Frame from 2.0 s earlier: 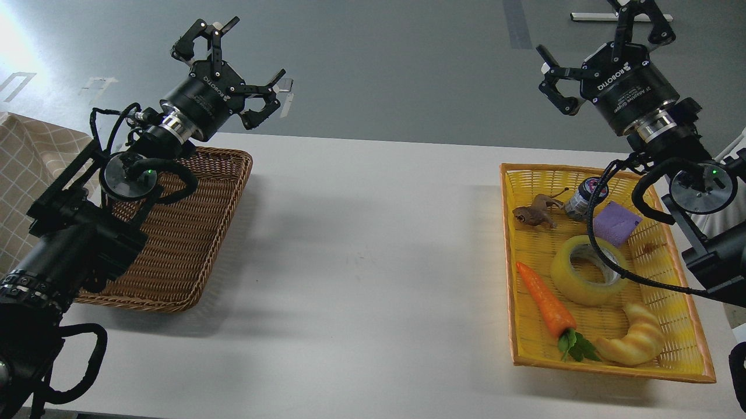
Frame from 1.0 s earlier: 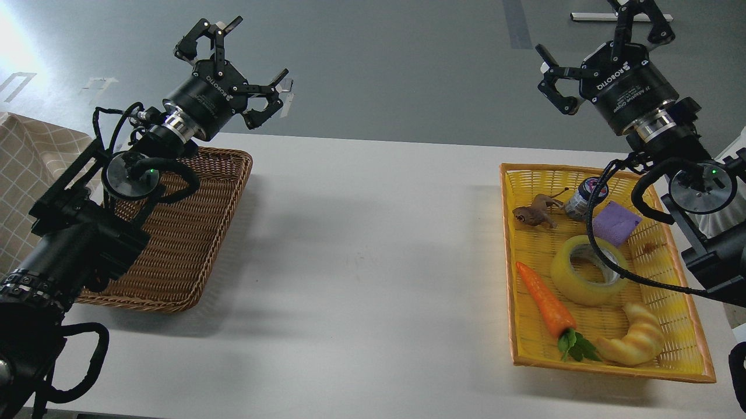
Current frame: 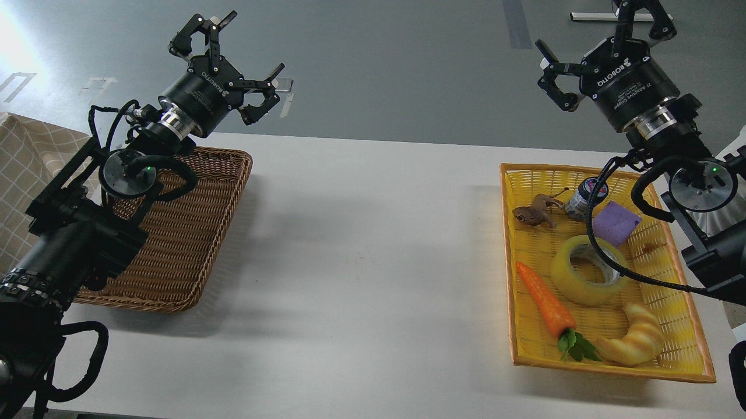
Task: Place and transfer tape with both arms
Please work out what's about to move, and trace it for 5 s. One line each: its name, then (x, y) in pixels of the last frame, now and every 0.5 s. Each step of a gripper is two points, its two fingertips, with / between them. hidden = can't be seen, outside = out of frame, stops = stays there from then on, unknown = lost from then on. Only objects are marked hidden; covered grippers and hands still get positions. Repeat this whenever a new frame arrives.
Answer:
robot's right gripper: outside/(544, 37) outside/(543, 33) outside/(541, 34) outside/(548, 39) (571, 16)/(551, 75) (552, 86)/(565, 125) (589, 126)/(616, 154) (627, 183)/(662, 206) (630, 235)/(673, 252) (618, 247)/(662, 256) (608, 264)/(641, 267)

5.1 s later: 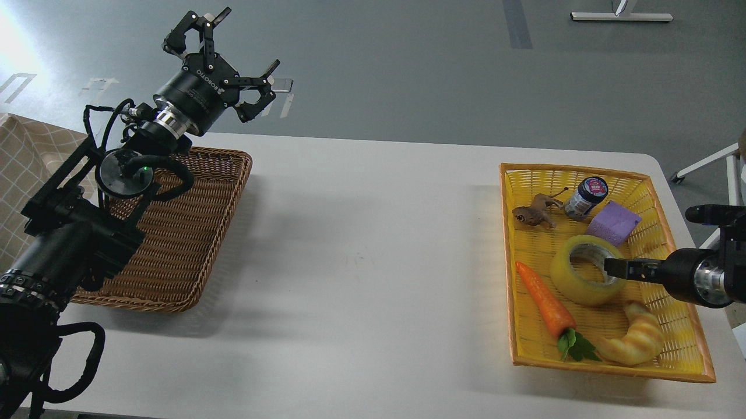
yellow tape roll: (589, 270) (588, 266) (593, 251) (553, 203) (506, 165) (451, 200) (411, 228) (407, 240) (401, 245) stops
robot's right gripper: (607, 265)/(636, 268) (615, 270)/(616, 270) (621, 246)/(621, 246) (632, 163)/(632, 163) (529, 154)/(529, 154) (454, 179)/(454, 179) (427, 216)/(427, 216) (423, 233)/(423, 233) (416, 233)/(419, 232) (411, 237)/(423, 231) (400, 235)/(437, 218)

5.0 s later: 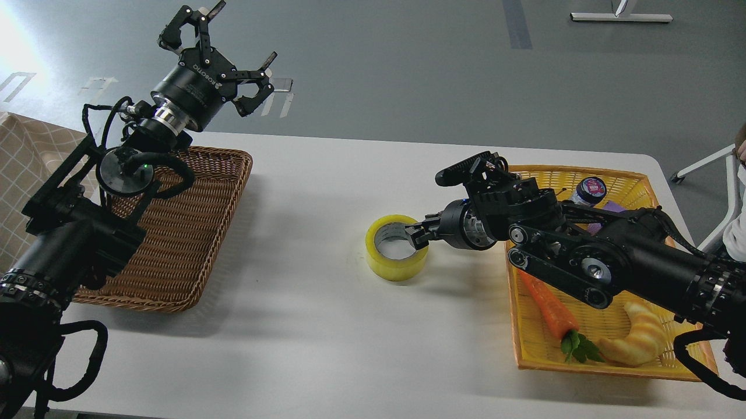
robot's left gripper: (221, 5)/(269, 51) (221, 5)/(269, 51) (216, 2)/(264, 49) (213, 1)/(262, 48) (214, 1)/(262, 49) (215, 0)/(263, 48) outside/(267, 46) (218, 4)/(266, 52) (217, 1)/(265, 48) outside/(265, 46) outside/(270, 38)
robot's right gripper: (402, 237)/(436, 221) (443, 191)/(484, 181) (525, 92)/(565, 100) outside/(610, 30) outside outside outside outside outside outside outside/(615, 1)

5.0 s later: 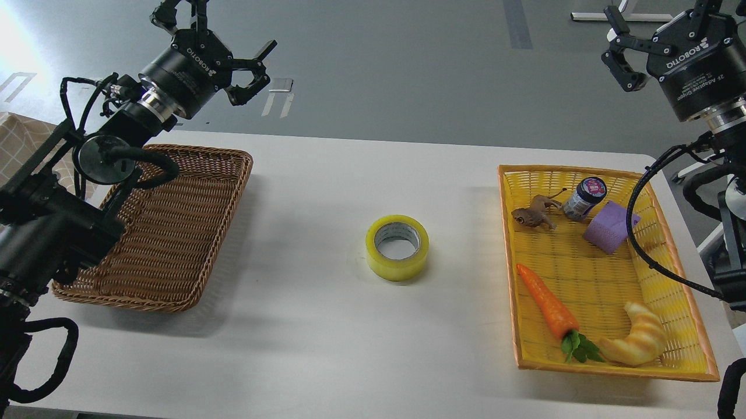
yellow tape roll: (396, 247) (396, 247) (396, 247) (396, 247) (396, 247) (396, 247) (396, 247) (396, 247) (396, 247) (403, 240) (410, 220)
robot's left gripper: outside/(270, 38) (297, 3)/(292, 55) (324, 45)/(297, 81) (358, 115)/(317, 117) (391, 155)/(349, 144) (401, 185)/(361, 166) (403, 205)/(364, 185) (403, 236)/(367, 213) (400, 237)/(364, 216) (385, 227)/(385, 227) (395, 206)/(395, 206)
robot's right gripper: outside/(615, 2) outside/(615, 0) outside/(614, 4) outside/(598, 11) outside/(591, 19) outside/(592, 6) outside/(587, 5) outside/(578, 8) stops

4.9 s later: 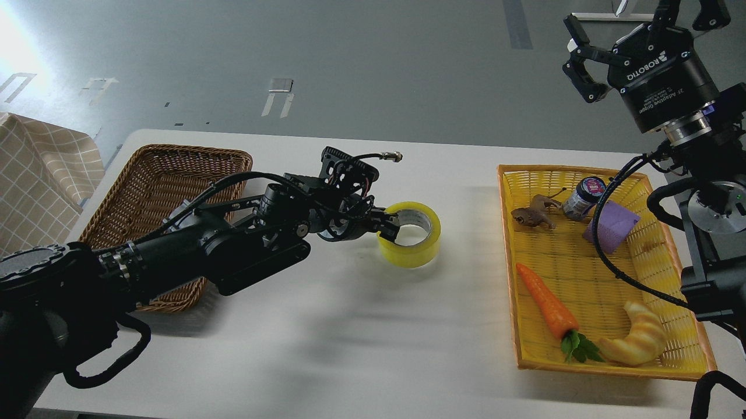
yellow tape roll: (409, 234) (411, 175) (339, 121) (236, 132) (163, 169) (156, 205) (157, 221) (155, 225) (156, 227) stops
robot's left gripper: (389, 222)/(389, 222) (391, 158)/(391, 158) (315, 107)/(315, 107) (208, 103)/(208, 103) (135, 155)/(135, 155) (130, 193)/(130, 193) (131, 210)/(131, 210) (129, 216)/(129, 216) (129, 219)/(129, 219) (147, 218)/(116, 216) (154, 166)/(113, 168)
robot's right gripper: outside/(575, 12) outside/(575, 15) outside/(566, 20) outside/(559, 25) outside/(555, 27) outside/(551, 29) stops

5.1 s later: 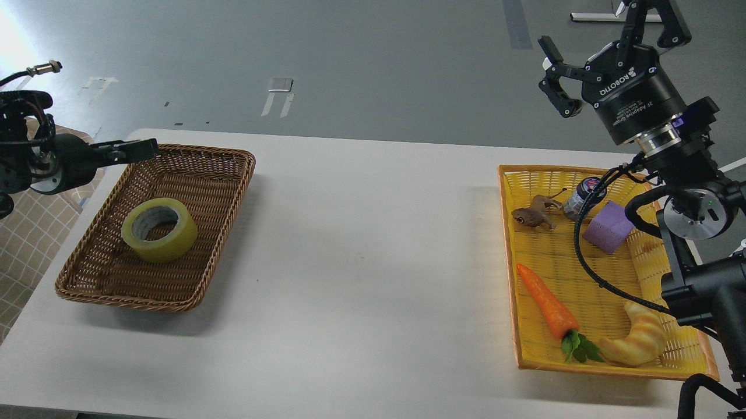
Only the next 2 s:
robot's left gripper: (154, 151)/(113, 154) outside/(169, 25) outside outside/(298, 54) (280, 1)/(326, 56)
robot's right gripper: outside/(548, 32) outside/(550, 27) outside/(582, 23) outside/(597, 23) outside/(586, 12)

